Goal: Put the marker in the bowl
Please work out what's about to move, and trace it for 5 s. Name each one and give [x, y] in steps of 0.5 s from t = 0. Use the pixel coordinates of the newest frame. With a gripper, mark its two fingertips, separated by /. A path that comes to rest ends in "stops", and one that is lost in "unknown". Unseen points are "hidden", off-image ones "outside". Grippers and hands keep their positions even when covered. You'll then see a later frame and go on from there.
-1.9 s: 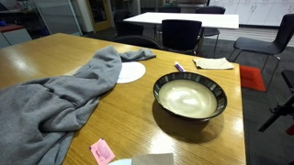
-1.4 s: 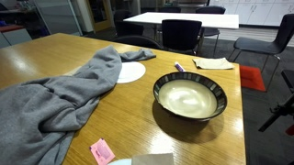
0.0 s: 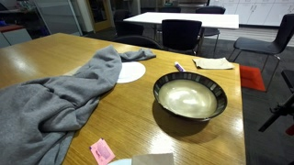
purple and white marker: [181, 68] [181, 68] [181, 68] [181, 68] [181, 68] [181, 68] [181, 68] [181, 68] [184, 69] [184, 67] [189, 49]
gripper: outside [221, 13]/[196, 11] [214, 27]/[191, 26] [208, 44]/[185, 44] [202, 54]/[181, 55] [199, 60]/[179, 62] [196, 63]/[177, 64] [193, 67]/[176, 67] [188, 69]/[181, 70] [185, 69]/[182, 69] [189, 50]/[185, 51]

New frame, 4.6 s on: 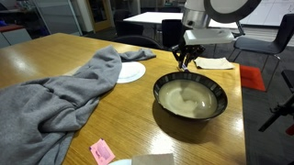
purple and white marker: [183, 67] [191, 45] [207, 26] [230, 33] [233, 52] [229, 77] [207, 86] [192, 97] [188, 98] [185, 100] [186, 100]
gripper: [185, 67]/[181, 67] [191, 45]/[187, 45] [204, 26]/[200, 26] [222, 33]/[219, 33] [225, 51]/[222, 52] [224, 77]/[221, 79] [204, 80]/[200, 81] [194, 85]/[184, 88] [202, 74]/[180, 81] [225, 39]/[202, 45] outside

